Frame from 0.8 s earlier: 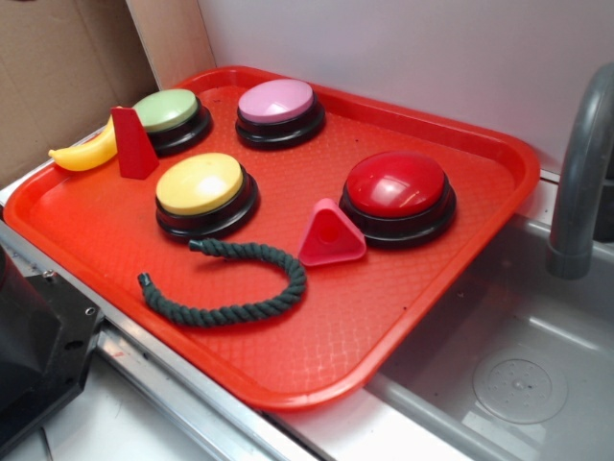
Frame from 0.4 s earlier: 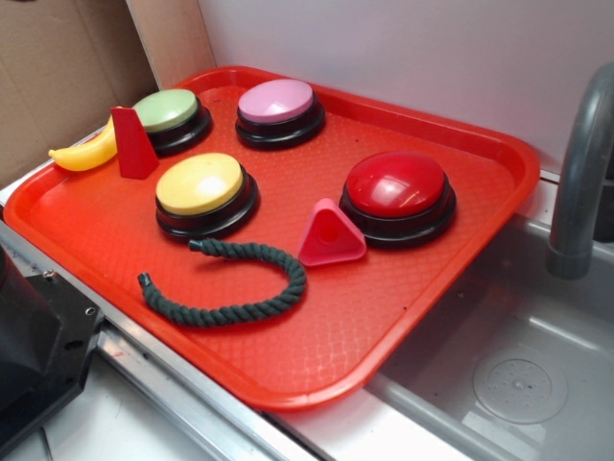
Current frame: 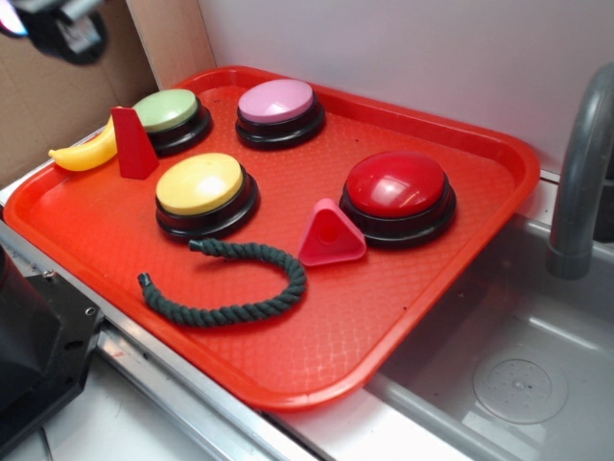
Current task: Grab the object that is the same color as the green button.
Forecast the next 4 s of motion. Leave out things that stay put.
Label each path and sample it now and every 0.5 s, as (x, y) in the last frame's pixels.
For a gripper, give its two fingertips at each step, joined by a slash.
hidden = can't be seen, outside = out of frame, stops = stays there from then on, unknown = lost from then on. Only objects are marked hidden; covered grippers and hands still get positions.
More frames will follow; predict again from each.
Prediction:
dark green rope: (230, 286) (230, 286) (230, 286) (230, 286) (230, 286) (222, 281) (211, 261) (163, 192) (82, 112)
robot's right gripper: (44, 45)/(93, 65) (167, 147)/(222, 178) (224, 250)/(285, 286) (243, 289)/(301, 329) (260, 307)/(310, 344) (272, 309)/(300, 329) (261, 286)/(278, 298) (206, 147)/(222, 155) (86, 63)/(101, 68)

